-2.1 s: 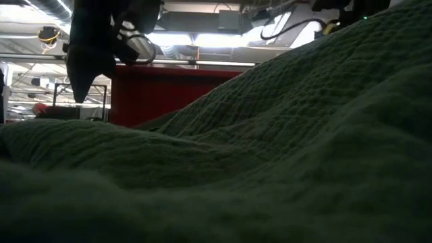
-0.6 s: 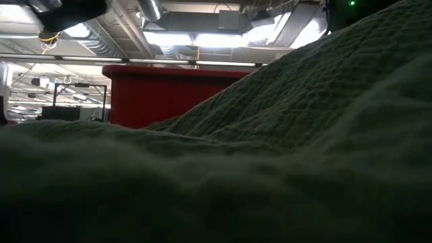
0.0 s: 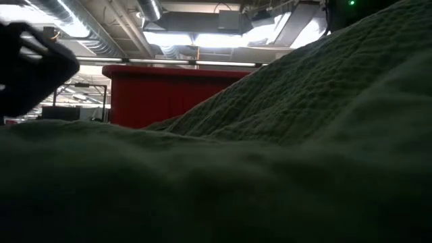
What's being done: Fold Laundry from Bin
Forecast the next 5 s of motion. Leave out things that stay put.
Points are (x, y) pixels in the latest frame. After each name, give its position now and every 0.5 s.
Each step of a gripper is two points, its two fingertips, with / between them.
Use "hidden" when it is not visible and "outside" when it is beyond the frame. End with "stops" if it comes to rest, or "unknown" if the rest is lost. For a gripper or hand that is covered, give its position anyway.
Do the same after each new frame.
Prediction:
dark green textured garment: (250, 151) (236, 142) (196, 101) (189, 95) (189, 95) (189, 95) (189, 95) (189, 95) (189, 92) (189, 88) (186, 82)
robot's right gripper: (430, 95)/(429, 94) outside/(431, 83) outside outside outside outside outside outside outside outside outside

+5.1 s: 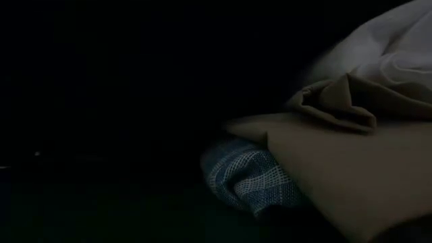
dark green textured garment: (186, 81) (186, 78) (186, 82) (186, 87) (183, 99) (177, 109) (170, 125) (165, 138) stops
robot's left gripper: outside outside outside outside outside outside outside outside (24, 5)/outside (85, 23)/outside (89, 40)/(92, 3)
robot's right gripper: outside outside outside outside (414, 26)/(413, 26) (356, 52)/(356, 52) (354, 54)/(353, 55) (354, 55)/(346, 55) (391, 44)/(378, 52) outside outside

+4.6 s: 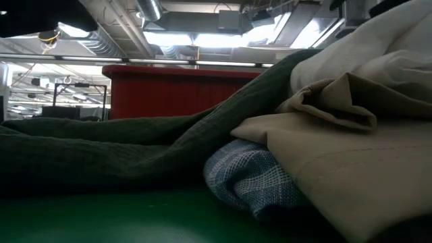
dark green textured garment: (165, 140) (165, 140) (165, 138) (163, 132) (165, 122) (174, 105) (182, 88) (182, 68) (182, 77) (183, 93) (184, 112)
robot's left gripper: (93, 25)/outside (85, 48)/(87, 12) (19, 167)/outside outside outside outside (41, 15)/(41, 15) outside outside outside outside
robot's right gripper: outside outside outside outside (383, 46)/(383, 46) (378, 21)/(378, 21) (362, 16)/(362, 16) outside outside outside outside

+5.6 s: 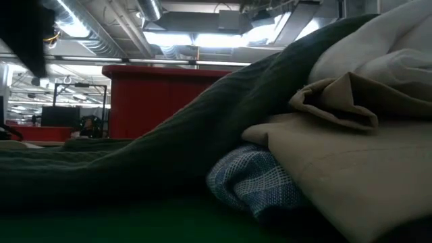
dark green textured garment: (186, 135) (186, 135) (186, 135) (186, 135) (186, 135) (186, 135) (185, 134) (184, 128) (185, 116) (187, 116) (188, 119)
robot's left gripper: (37, 75)/(33, 64) (107, 93)/(106, 89) (122, 96)/(121, 96) (117, 121)/(117, 123) (138, 120)/(141, 120) (166, 130)/(171, 128) (176, 136)/(180, 133) (213, 86)/(213, 85) (236, 12)/(236, 12) (234, 6)/(234, 6) (246, 3)/(246, 2)
robot's right gripper: outside outside (337, 27)/(326, 35) (344, 96)/(338, 99) (310, 110)/(309, 112) (313, 105)/(311, 110) (314, 105)/(311, 110) (310, 97)/(306, 102) (289, 51)/(285, 60) (280, 7)/(271, 21) outside/(276, 9)

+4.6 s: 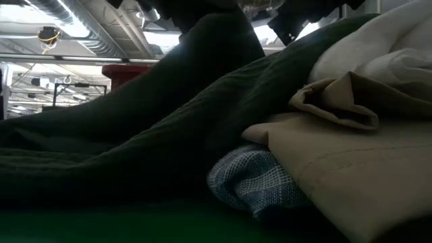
dark green textured garment: (188, 117) (188, 120) (188, 125) (188, 122) (188, 125) (187, 120) (184, 126) (182, 130) stops
robot's left gripper: (234, 7)/(234, 7) (247, 17)/(247, 15) (260, 48)/(259, 45) (273, 26)/outside (241, 46)/(234, 12) (218, 13)/outside (162, 36)/(155, 6) (130, 131)/(126, 125) (120, 148)/(113, 146) (117, 161)/(110, 160) (107, 153)/(107, 153)
robot's right gripper: (279, 4)/(271, 18) outside/(278, 5) outside outside outside/(287, 9) (350, 50)/(330, 69) (349, 37)/(328, 57) (347, 28)/(326, 49) (347, 28)/(326, 49) (347, 29)/(326, 49) (343, 31)/(323, 51)

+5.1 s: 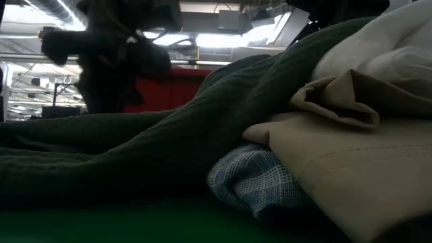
dark green textured garment: (182, 130) (165, 122) (157, 115) (156, 118) (157, 121) (157, 123) (162, 126) (165, 128) stops
robot's left gripper: (107, 143)/(107, 143) (95, 60)/(95, 60) outside outside outside outside outside (161, 76)/(168, 55) (233, 79)/(243, 65) (232, 87)/(243, 74) (257, 91)/(267, 76)
robot's right gripper: (343, 31)/(323, 51) (346, 28)/(325, 49) (347, 29)/(326, 49) outside/(335, 20) outside outside/(246, 6) outside/(286, 1) outside outside stops

